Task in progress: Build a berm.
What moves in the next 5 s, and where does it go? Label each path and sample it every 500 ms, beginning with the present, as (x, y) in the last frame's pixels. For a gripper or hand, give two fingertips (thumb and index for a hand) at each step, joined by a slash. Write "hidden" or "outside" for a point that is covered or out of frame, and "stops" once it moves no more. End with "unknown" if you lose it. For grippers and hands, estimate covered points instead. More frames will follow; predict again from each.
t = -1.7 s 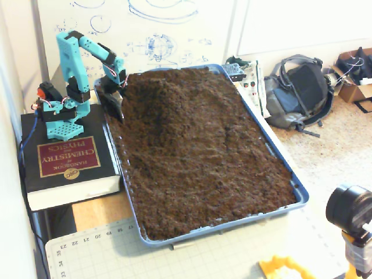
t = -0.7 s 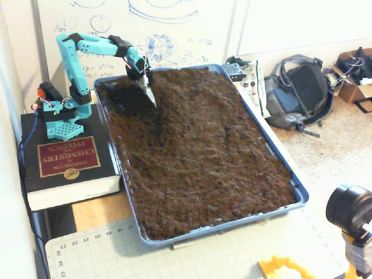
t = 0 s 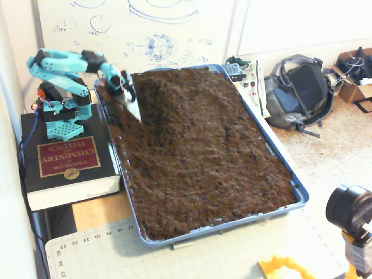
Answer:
metal scoop blade: (133, 107) (132, 118) (132, 129) (131, 139) (143, 137) (152, 137) (164, 133) (172, 125) (181, 107) (158, 119) (128, 139)
robot gripper: (130, 105)/(134, 102) (131, 116)/(135, 113) (131, 127)/(135, 124) (131, 138)/(135, 135) (143, 135)/(147, 133) (152, 135)/(156, 133) (164, 131)/(168, 129) (173, 124)/(177, 121) (179, 106)/(183, 103) (157, 118)/(161, 115) (128, 137)/(133, 135)
hand on the left: outside outside outside outside outside outside outside (306, 69)/(305, 74) (269, 72)/(266, 78) (257, 77)/(253, 81) (254, 81)/(250, 84)
hand on the right: outside outside outside outside outside outside outside (338, 123)/(348, 142) (316, 119)/(328, 129) (310, 120)/(324, 128) (309, 123)/(324, 130)

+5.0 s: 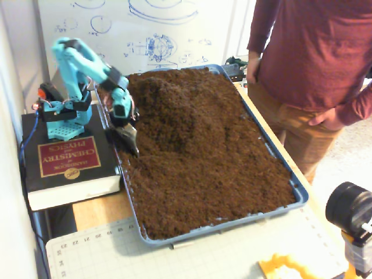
metal scoop blade: (128, 139) (138, 139) (152, 128) (168, 114) (189, 97) (207, 88) (205, 107) (194, 107) (186, 103) (196, 83) (195, 85)
robot gripper: (128, 137)/(133, 135) (139, 138)/(143, 135) (152, 126)/(156, 124) (167, 112)/(171, 109) (186, 95)/(190, 93) (203, 87)/(207, 84) (202, 106)/(206, 103) (192, 106)/(196, 104) (184, 103)/(188, 100) (193, 81)/(196, 78) (192, 83)/(196, 80)

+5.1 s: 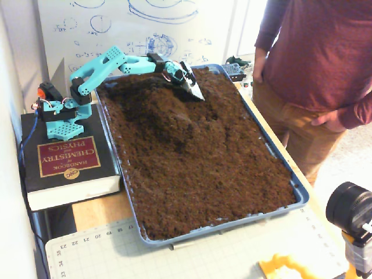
metal scoop blade: (194, 88) (185, 93) (177, 96) (168, 94) (195, 65) (220, 127) (211, 129) (202, 130) (193, 131) (170, 116) (148, 101)
robot gripper: (191, 87)/(195, 84) (184, 92)/(188, 89) (177, 95)/(180, 92) (168, 93)/(171, 91) (190, 62)/(194, 59) (217, 126)/(220, 123) (208, 127)/(212, 125) (200, 129)/(204, 126) (192, 130)/(196, 128) (169, 115)/(174, 113) (147, 100)/(151, 98)

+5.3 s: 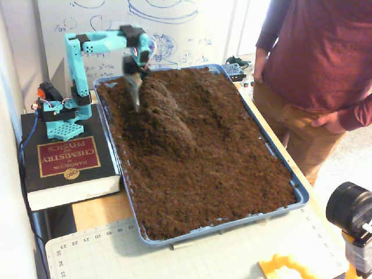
metal scoop blade: (134, 92) (128, 103) (121, 114) (130, 116) (137, 111) (132, 112) (127, 122) (134, 139) (140, 149) (144, 148) (151, 140)
robot gripper: (134, 91)/(138, 90) (127, 101)/(131, 100) (121, 112)/(125, 110) (130, 114)/(134, 113) (137, 110)/(141, 108) (132, 110)/(136, 108) (127, 120)/(131, 117) (134, 136)/(138, 134) (141, 146)/(145, 144) (145, 145)/(149, 144) (151, 138)/(155, 136)

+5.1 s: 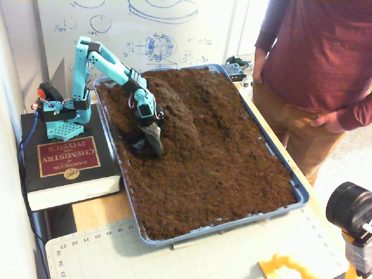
metal scoop blade: (153, 138) (156, 128) (148, 107) (190, 95) (195, 100) (200, 105) (198, 112) (190, 112) (180, 100) (189, 110) (203, 127)
robot gripper: (153, 136)/(157, 134) (156, 126)/(160, 123) (145, 105)/(149, 101) (186, 92)/(189, 88) (192, 98)/(196, 94) (198, 103)/(202, 100) (197, 110)/(200, 107) (189, 111)/(193, 108) (179, 98)/(183, 96) (189, 109)/(193, 107) (204, 127)/(207, 125)

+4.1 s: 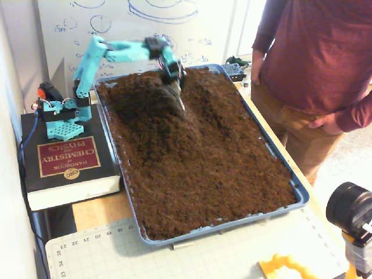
metal scoop blade: (177, 96) (191, 113) (206, 130) (216, 144) (205, 141) (202, 141) (192, 133) (196, 120) (202, 111) (203, 113) (191, 110)
robot gripper: (177, 95)/(181, 93) (192, 113)/(196, 111) (207, 130)/(210, 128) (217, 145)/(221, 142) (206, 140)/(210, 139) (202, 139)/(206, 137) (193, 131)/(197, 130) (196, 119)/(200, 117) (202, 109)/(206, 106) (202, 111)/(206, 108) (190, 109)/(194, 107)

